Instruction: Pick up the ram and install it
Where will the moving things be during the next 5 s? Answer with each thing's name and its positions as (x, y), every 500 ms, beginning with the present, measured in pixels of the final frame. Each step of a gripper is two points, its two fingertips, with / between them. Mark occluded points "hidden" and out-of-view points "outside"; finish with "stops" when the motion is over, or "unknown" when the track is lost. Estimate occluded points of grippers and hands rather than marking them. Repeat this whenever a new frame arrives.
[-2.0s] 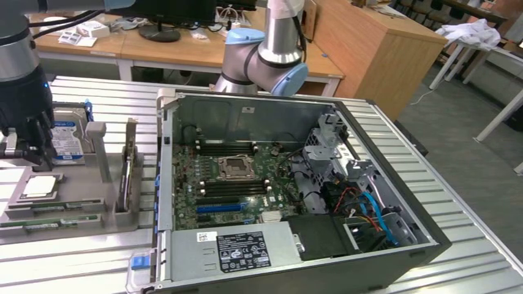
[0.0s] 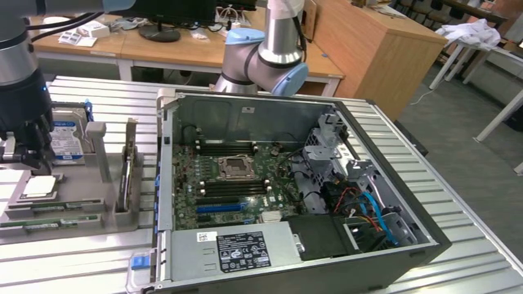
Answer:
gripper: (48, 160)/(43, 172) (47, 162)/(42, 175) (45, 165)/(41, 178) (44, 167)/(39, 180) (44, 168)/(39, 182) stops

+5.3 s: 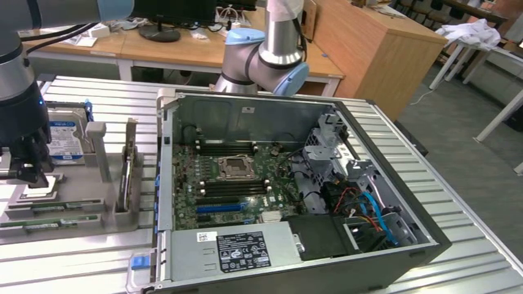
gripper: (45, 172)/(40, 185) (45, 172)/(41, 186) (46, 172)/(41, 186) (46, 172)/(41, 186) (45, 174)/(40, 188) (43, 177)/(38, 191) (42, 180)/(37, 194) (42, 180)/(37, 194) (42, 181)/(37, 195) (43, 184)/(38, 198) (44, 187)/(40, 201)

